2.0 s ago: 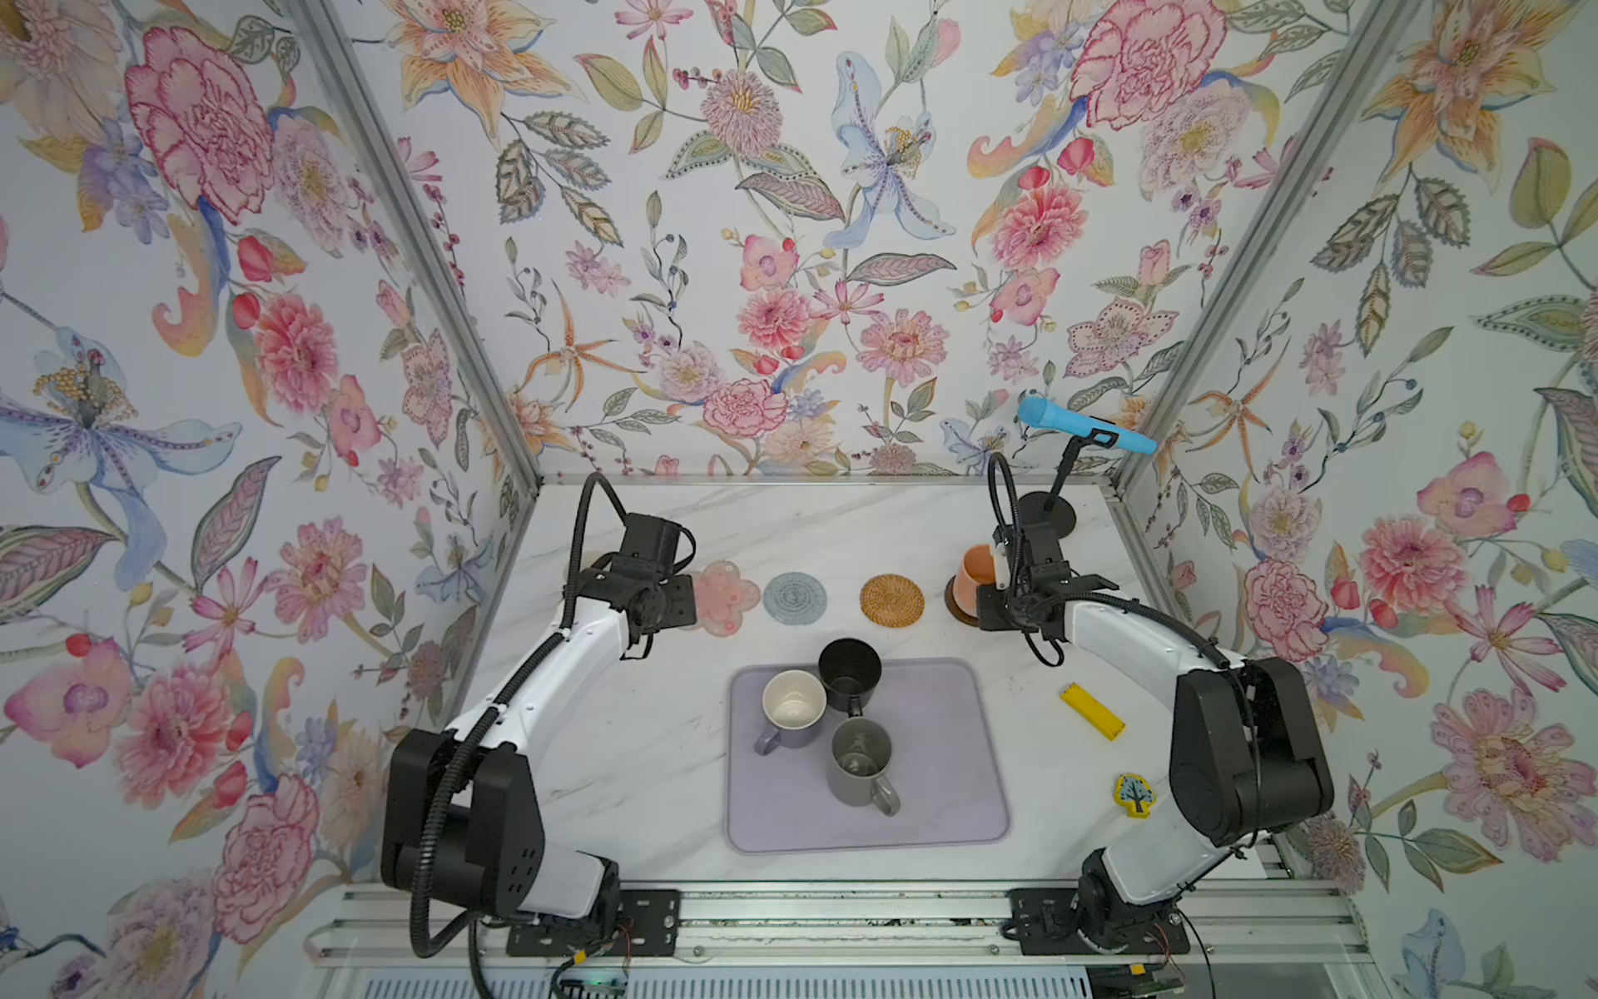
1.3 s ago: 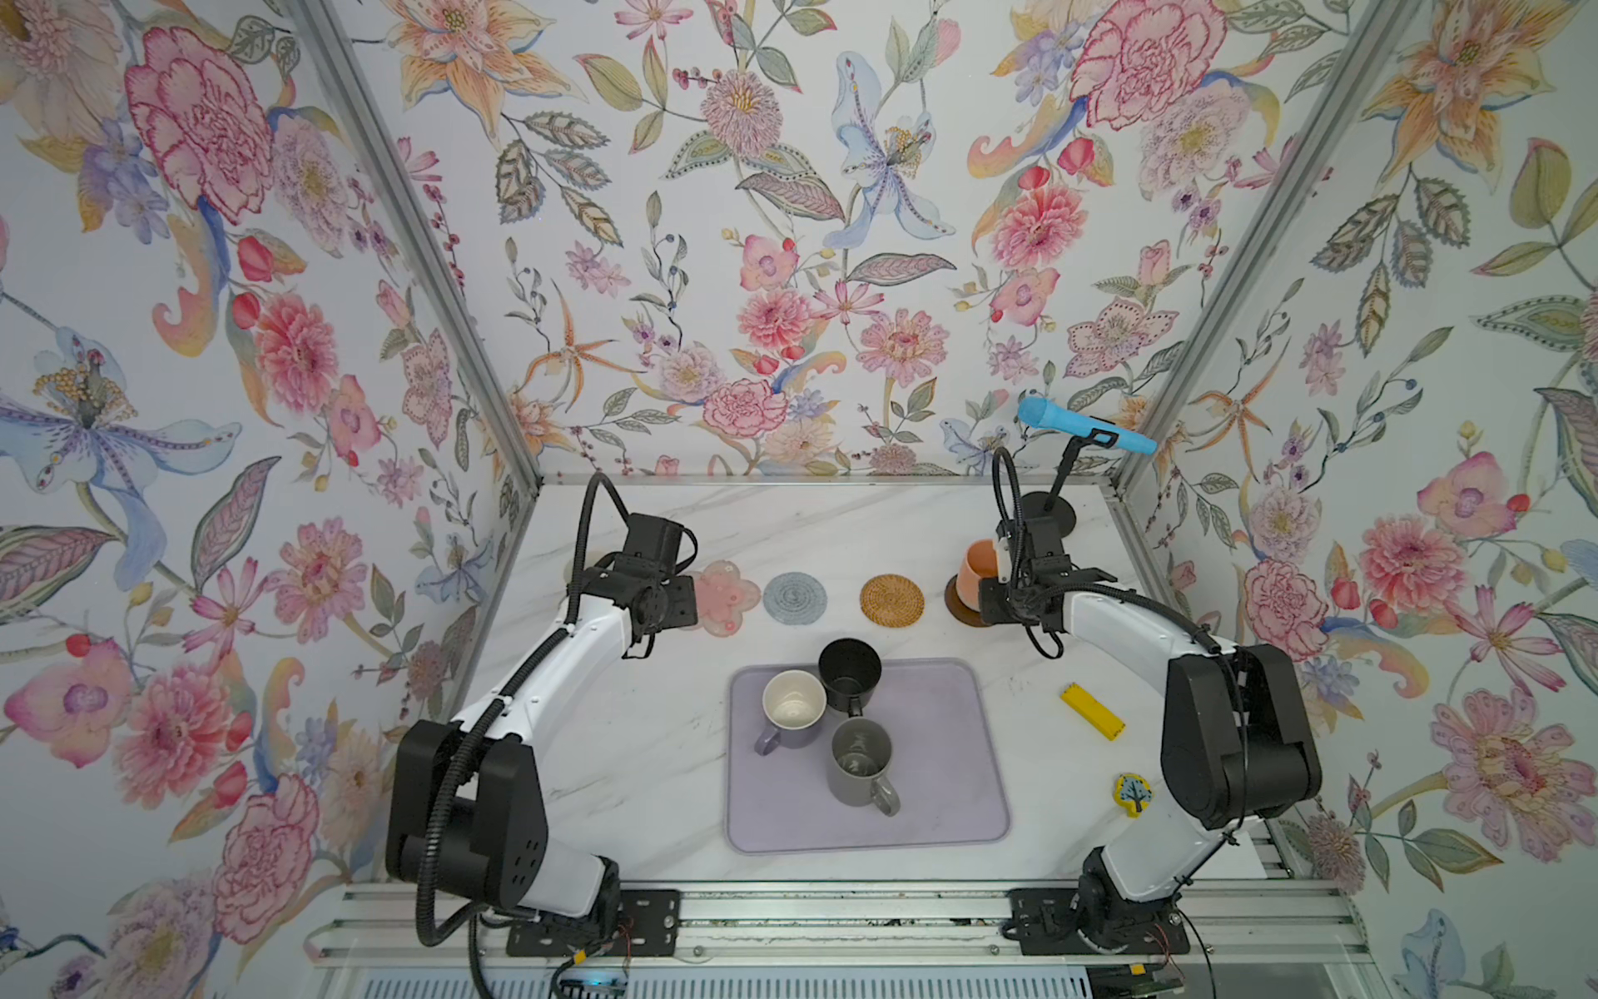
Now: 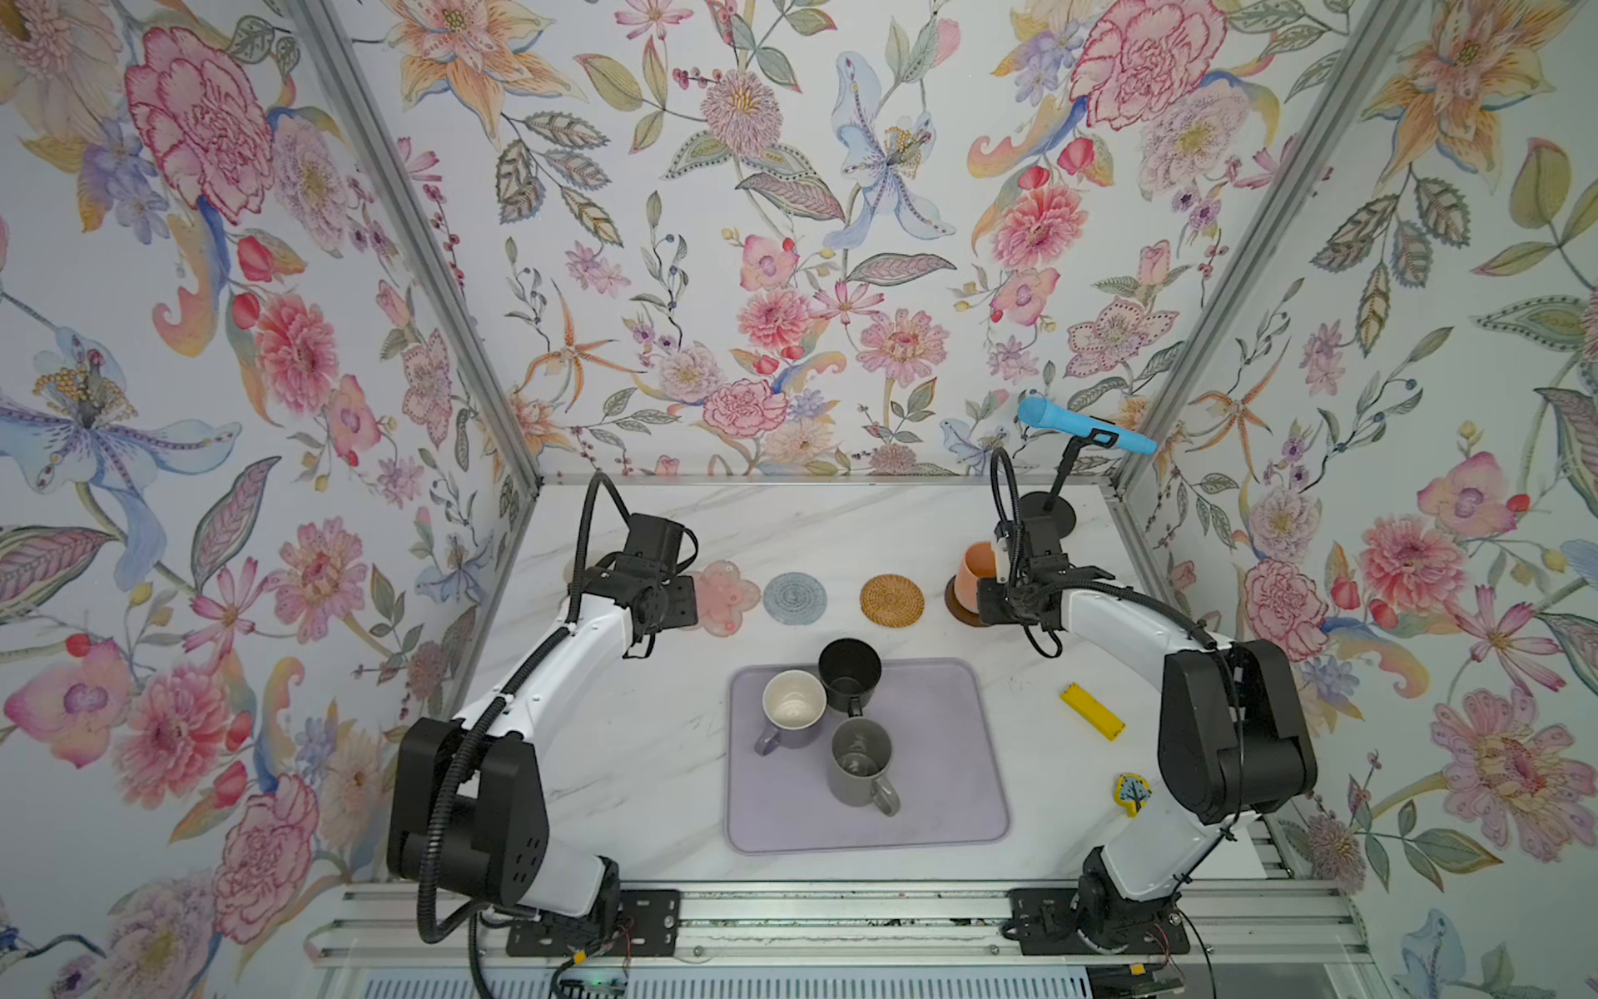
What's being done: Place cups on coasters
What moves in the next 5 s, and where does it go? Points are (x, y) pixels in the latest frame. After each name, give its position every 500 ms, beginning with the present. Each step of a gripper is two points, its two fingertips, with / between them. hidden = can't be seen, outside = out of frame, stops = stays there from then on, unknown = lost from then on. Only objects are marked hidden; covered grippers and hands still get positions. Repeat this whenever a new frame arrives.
left gripper: (589, 607)/(607, 609) (589, 607)/(607, 609) (589, 607)/(607, 609) (590, 607)/(613, 610) (594, 612)/(627, 614) (616, 622)/(649, 627) (640, 634)/(672, 642) (666, 657)/(698, 668) (687, 683)/(719, 696) (711, 701)/(741, 715) (735, 719)/(763, 735)
right gripper: (989, 607)/(1004, 602) (989, 607)/(1004, 602) (986, 607)/(1006, 602) (981, 607)/(1009, 599) (984, 602)/(1011, 594) (973, 607)/(999, 596) (963, 612)/(988, 597) (959, 612)/(984, 597) (956, 613)/(982, 598) (945, 618)/(971, 604) (933, 624)/(960, 611)

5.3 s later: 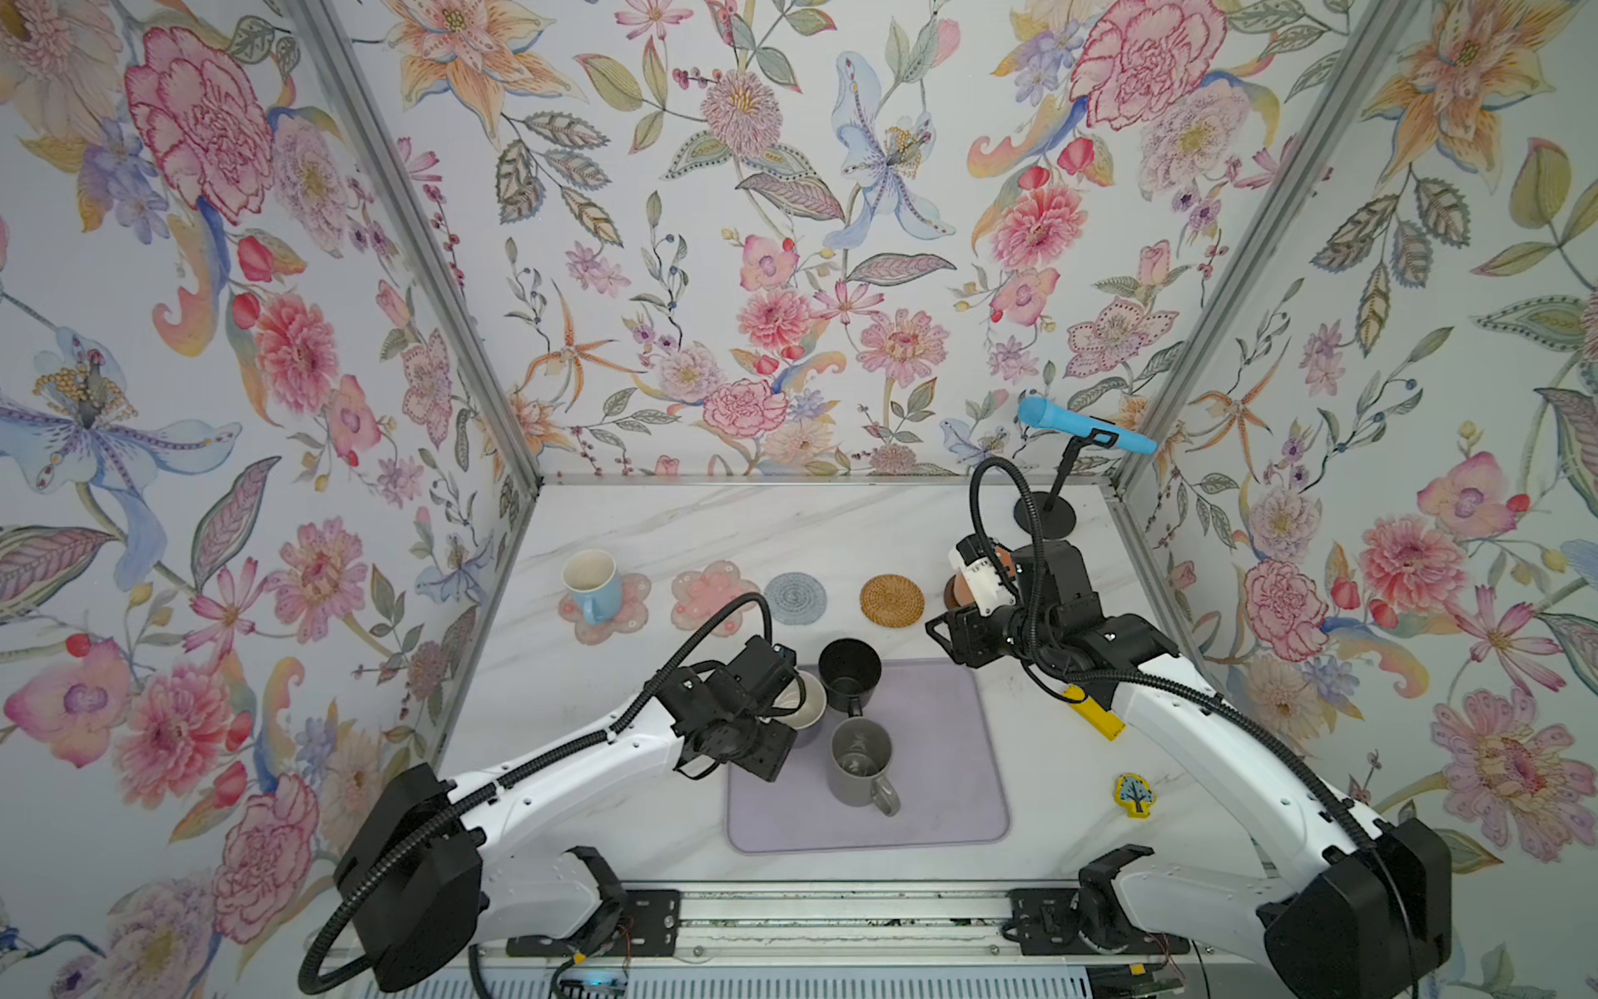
lavender mug with cream interior: (791, 709) (791, 709) (791, 709) (786, 707) (783, 707) (779, 711) (775, 714) (774, 712) (774, 710) (772, 704) (762, 697)
left gripper: (749, 729)/(776, 747) (753, 731)/(779, 749) (758, 734)/(777, 747) (759, 737)/(769, 744) (756, 737)/(766, 745) (752, 741)/(762, 748) (747, 744)/(757, 751) (746, 742)/(756, 750) (744, 740)/(755, 748) (742, 734)/(752, 742) (734, 727)/(744, 734)

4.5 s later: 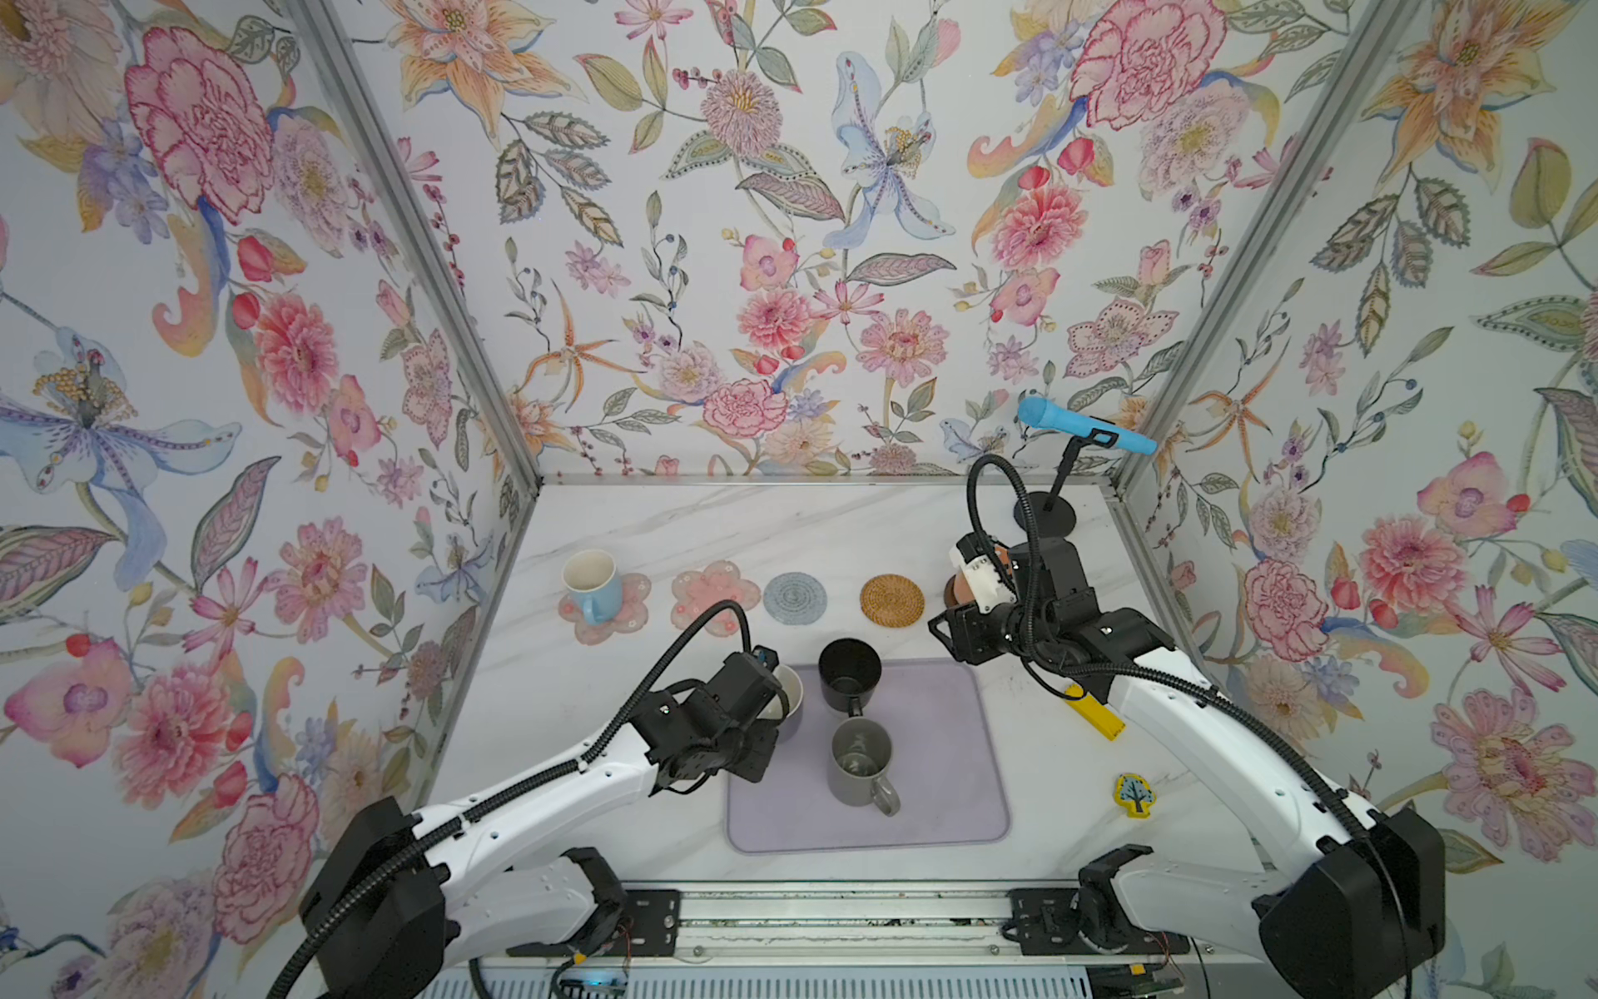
lavender mug with cream interior: (772, 704) (762, 697) (744, 682) (734, 664) (723, 646) (719, 626) (716, 605) (714, 595) stops
left gripper: (742, 734)/(752, 742) (734, 727)/(744, 734) (717, 709)/(727, 717) (709, 692)/(719, 699) (698, 674)/(708, 681) (696, 653)/(706, 659) (696, 632)/(706, 637) (693, 622)/(703, 627) stops
right gripper: (929, 627)/(956, 614) (926, 624)/(954, 612) (924, 624)/(951, 612) (924, 619)/(951, 607) (924, 616)/(951, 603) (928, 611)/(956, 599) (932, 609)/(959, 596) (935, 603)/(960, 591) (929, 589)/(956, 576) stops

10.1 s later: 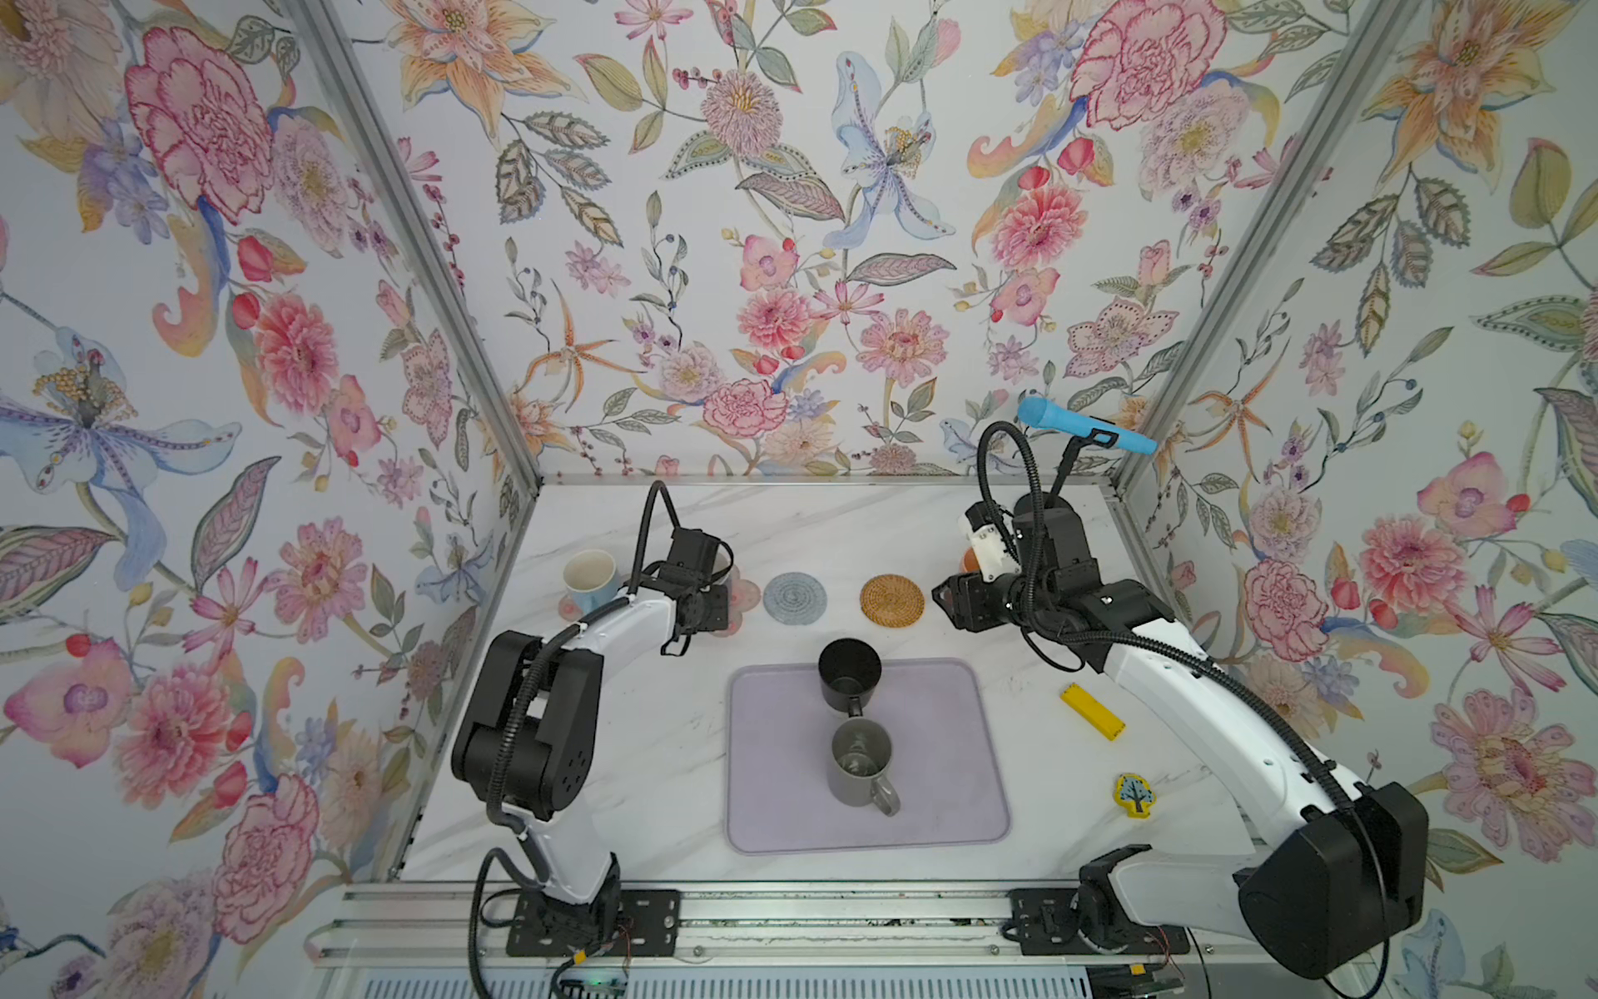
left gripper: (692, 612)/(702, 614) (692, 612)/(702, 614) (691, 612)/(703, 614) (686, 612)/(708, 614) (679, 608)/(711, 611) (672, 597)/(704, 602) (659, 604)/(692, 609) (659, 612)/(692, 617) (672, 605)/(705, 612) (674, 613)/(707, 621) (674, 621)/(707, 628)
right gripper: (931, 592)/(959, 579) (934, 594)/(959, 582) (938, 595)/(963, 583) (941, 597)/(966, 584) (941, 597)/(966, 584) (941, 597)/(966, 584) (941, 602)/(966, 589) (936, 629)/(961, 617) (917, 656)/(941, 641) (907, 677)/(932, 662) (893, 697)/(916, 680)

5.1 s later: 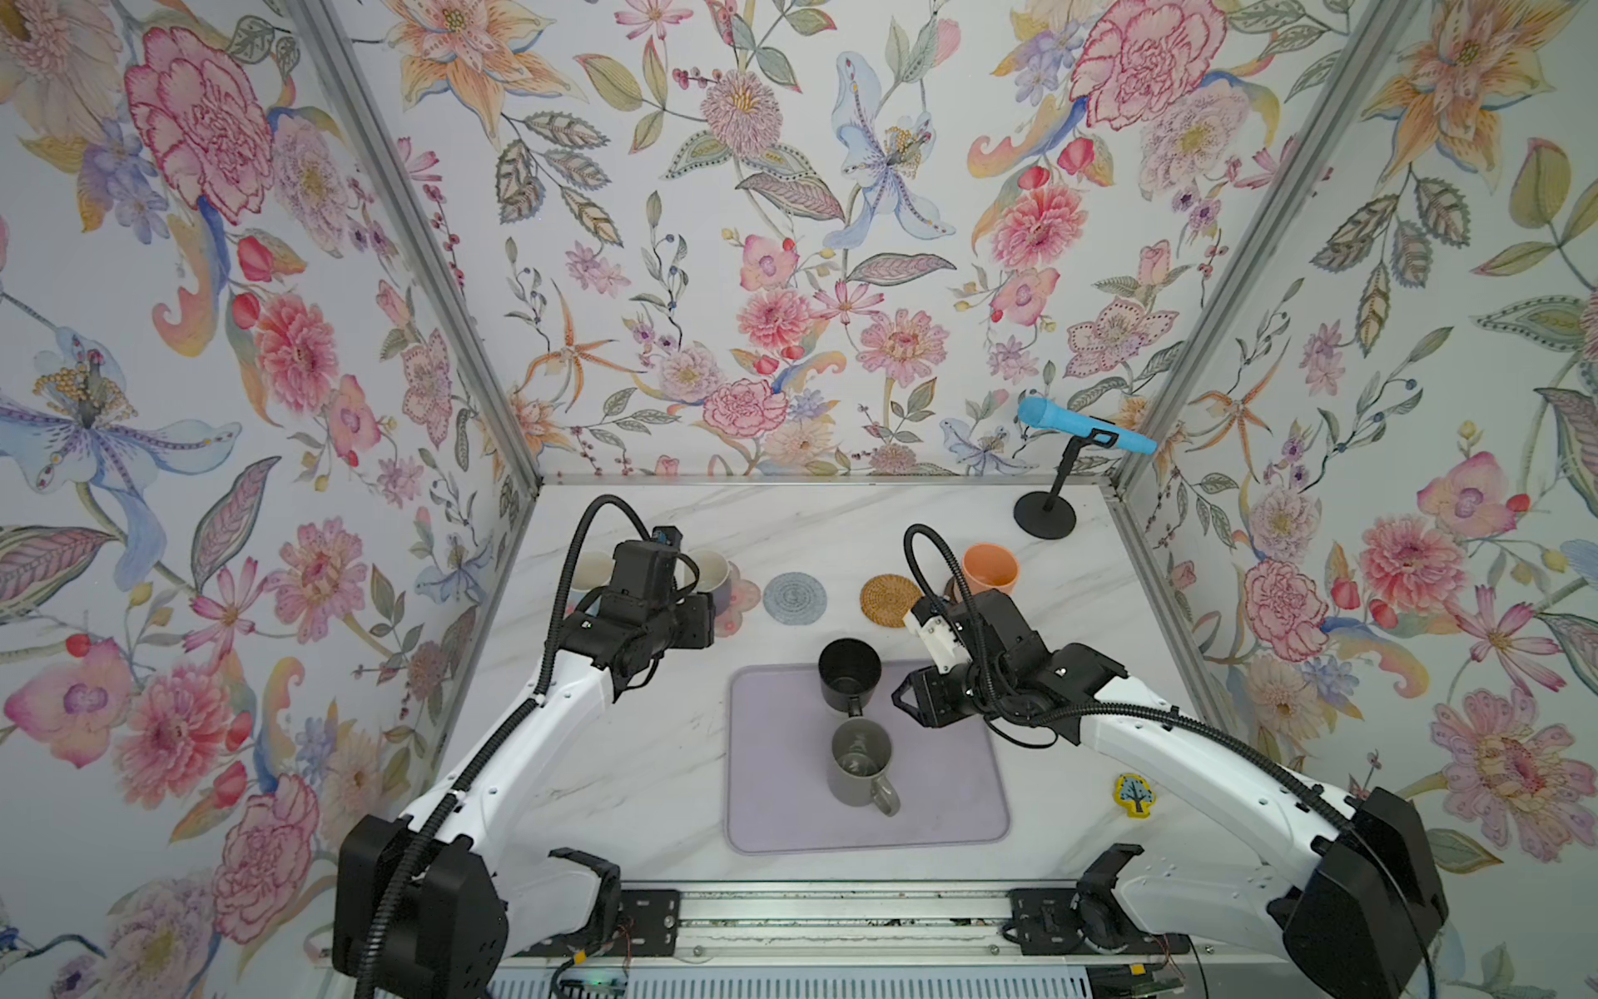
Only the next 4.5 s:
right gripper: (891, 699)/(914, 682) (879, 699)/(901, 681) (858, 712)/(878, 692) (852, 711)/(872, 694) (846, 710)/(866, 696) (856, 706)/(872, 695) (871, 702)/(882, 692) stops

